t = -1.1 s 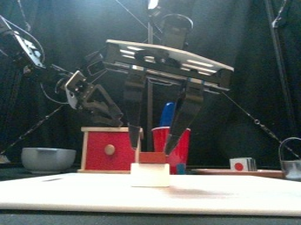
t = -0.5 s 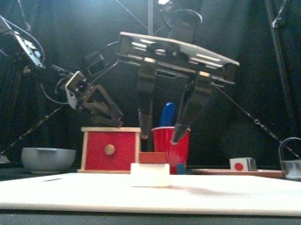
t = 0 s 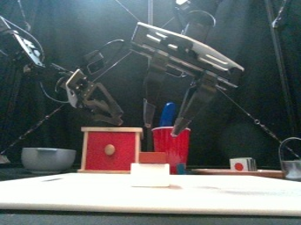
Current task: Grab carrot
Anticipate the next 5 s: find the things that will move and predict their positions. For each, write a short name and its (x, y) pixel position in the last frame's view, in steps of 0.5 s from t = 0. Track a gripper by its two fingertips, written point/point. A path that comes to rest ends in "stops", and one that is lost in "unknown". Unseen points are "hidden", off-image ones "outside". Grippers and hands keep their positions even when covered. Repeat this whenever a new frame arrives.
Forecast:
left gripper: (123, 113)/(122, 124) (122, 116)/(120, 125) (123, 116)/(120, 126) (123, 116)/(119, 126) (124, 116)/(119, 126) (124, 116)/(119, 126) (125, 115)/(120, 126) (126, 114)/(122, 125) (128, 115)/(124, 126) (130, 117)/(126, 127) (131, 119)/(128, 127)
right gripper: (148, 127)/(174, 136) (155, 131)/(178, 140) (157, 120)/(175, 131) (160, 110)/(174, 122) (168, 103)/(180, 116) (177, 97)/(185, 110) (191, 92)/(200, 108) (227, 93)/(239, 109) outside outside outside

